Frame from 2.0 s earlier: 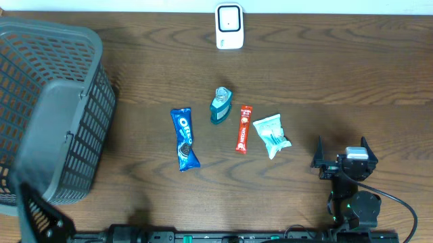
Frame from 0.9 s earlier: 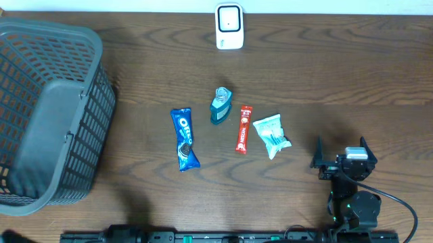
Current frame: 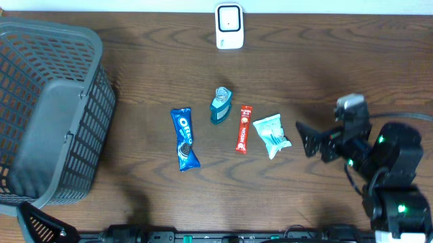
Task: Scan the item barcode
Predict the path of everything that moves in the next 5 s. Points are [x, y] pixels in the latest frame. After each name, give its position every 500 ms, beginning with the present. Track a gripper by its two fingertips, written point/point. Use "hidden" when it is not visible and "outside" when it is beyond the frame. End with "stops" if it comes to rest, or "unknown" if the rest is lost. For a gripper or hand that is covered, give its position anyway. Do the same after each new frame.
teal mouthwash bottle: [221, 105] [221, 105] [221, 105] [221, 105] [221, 105] [221, 105] [219, 103] [216, 101] [212, 101] [209, 99] [208, 102]
robot's left gripper: outside/[20, 204] outside/[20, 204] outside/[23, 201] outside/[28, 197] outside/[37, 190] outside/[44, 186] outside/[50, 183] [7, 200]/[59, 180] [27, 198]/[76, 180] [25, 185]/[72, 166] [64, 153]/[96, 135]
robot's right gripper: [298, 120]/[333, 106] [283, 105]/[314, 90] [248, 88]/[270, 58] [243, 104]/[245, 70] [241, 111]/[230, 79] [232, 112]/[219, 85] [222, 107]/[216, 96] [218, 104]/[216, 94] [214, 103]/[216, 94] [208, 99]/[213, 91] [207, 100]/[212, 92]

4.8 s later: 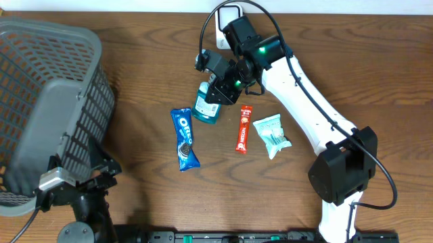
teal mouthwash bottle: [208, 101] [208, 105] [207, 110] [207, 112] [212, 103] [219, 89] [224, 80] hidden hidden hidden hidden
robot's left gripper: [54, 156]/[90, 137] [71, 155]/[101, 136] [75, 159]/[105, 141] [77, 159]/[108, 142] [105, 155]/[141, 155] [109, 154]/[145, 157] [116, 173]/[150, 177] stops
robot's right gripper: [207, 99]/[212, 91] [206, 100]/[213, 94] [206, 107]/[213, 103] [208, 105]/[215, 101] [208, 105]/[214, 101] [210, 101]/[217, 96] [224, 56]/[231, 48] outside outside [235, 1]/outside [264, 23]/[273, 17]

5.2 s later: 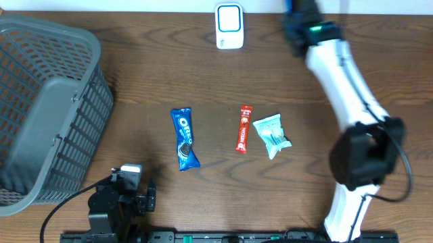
pale mint wipes packet: [272, 136] [272, 136] [272, 136] [272, 136] [272, 136] [272, 136] [272, 136] [272, 136] [265, 138] [255, 143] [227, 148]
robot's right gripper: [306, 15]/[318, 12] [412, 41]/[424, 43] outside outside outside [347, 31]/[372, 30] [244, 104]/[272, 91] [256, 135]/[276, 122] [266, 140]/[276, 134] [259, 141]/[259, 141] [224, 148]/[224, 148]

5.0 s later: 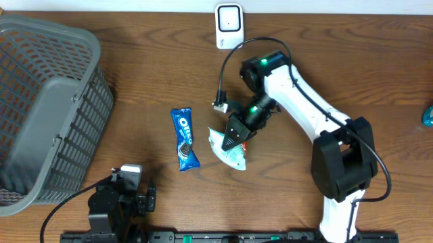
pale mint wipes packet: [227, 148] [223, 153] [224, 150] [237, 103] [248, 61] [248, 37] [253, 19] [279, 25] [305, 31] [378, 59] [411, 103]
robot's right gripper: [224, 148]/[224, 148] [222, 152]/[222, 152] [223, 150]/[223, 150] [239, 81]/[239, 81] [247, 56]/[247, 56] [246, 28]/[246, 28] [243, 18]/[243, 18] [246, 25]/[246, 25] [289, 35]/[289, 35] [394, 61]/[394, 61] [415, 93]/[418, 93]

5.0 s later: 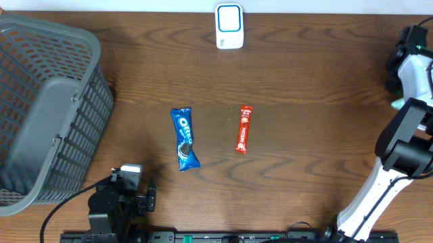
red Nescafe stick sachet: [244, 129] [244, 129] [244, 129] [244, 129] [244, 129] [243, 129] [241, 140] [216, 161] [216, 161] [216, 161] [218, 166]
robot's right gripper: [415, 93]/[418, 93] [367, 73]/[402, 76] [254, 85]/[275, 83] [232, 120]/[249, 120] [237, 124]/[253, 126] [239, 120]/[246, 121] [244, 131]/[244, 131] [216, 139]/[216, 139] [212, 161]/[228, 152] [205, 170]/[229, 150] [225, 162]/[225, 162]

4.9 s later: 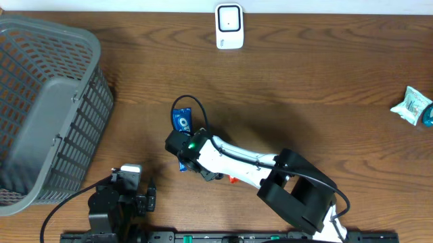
red Nescafe stick sachet: [220, 164] [211, 176] [202, 161] [199, 152] [197, 153] [199, 154] [206, 131] [214, 91] [225, 57] [239, 33] [262, 41]
robot's right gripper: [224, 162]/[224, 162] [210, 185]/[210, 185] [199, 157]/[199, 157] [196, 153]/[196, 153] [198, 159]/[198, 159] [199, 160]/[199, 160] [206, 135]/[206, 135] [211, 96]/[211, 96] [221, 43]/[221, 43] [234, 26]/[234, 26] [238, 34]/[238, 34]

